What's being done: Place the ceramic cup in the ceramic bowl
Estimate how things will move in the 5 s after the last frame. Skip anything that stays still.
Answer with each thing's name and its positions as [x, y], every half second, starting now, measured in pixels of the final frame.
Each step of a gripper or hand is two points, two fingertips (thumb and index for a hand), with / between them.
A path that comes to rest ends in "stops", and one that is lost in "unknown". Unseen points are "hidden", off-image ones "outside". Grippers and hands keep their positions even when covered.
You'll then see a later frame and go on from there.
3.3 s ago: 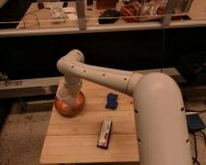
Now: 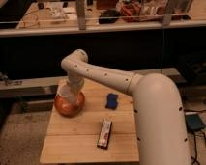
white ceramic cup: [68, 95] [69, 95] [70, 96] [69, 98] [68, 99] [69, 99] [69, 99] stops
robot gripper: [64, 94]/[78, 97] [64, 94]/[78, 97] [65, 94]/[82, 97] [64, 93]/[87, 97] [63, 93]/[89, 97] stops

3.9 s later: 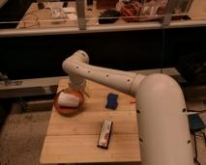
small white bottle: hidden hidden hidden hidden hidden hidden hidden hidden hidden [120, 158] [129, 135]
human hand: outside outside outside outside outside outside outside outside outside [110, 161]/[105, 157] [127, 145]/[123, 138]

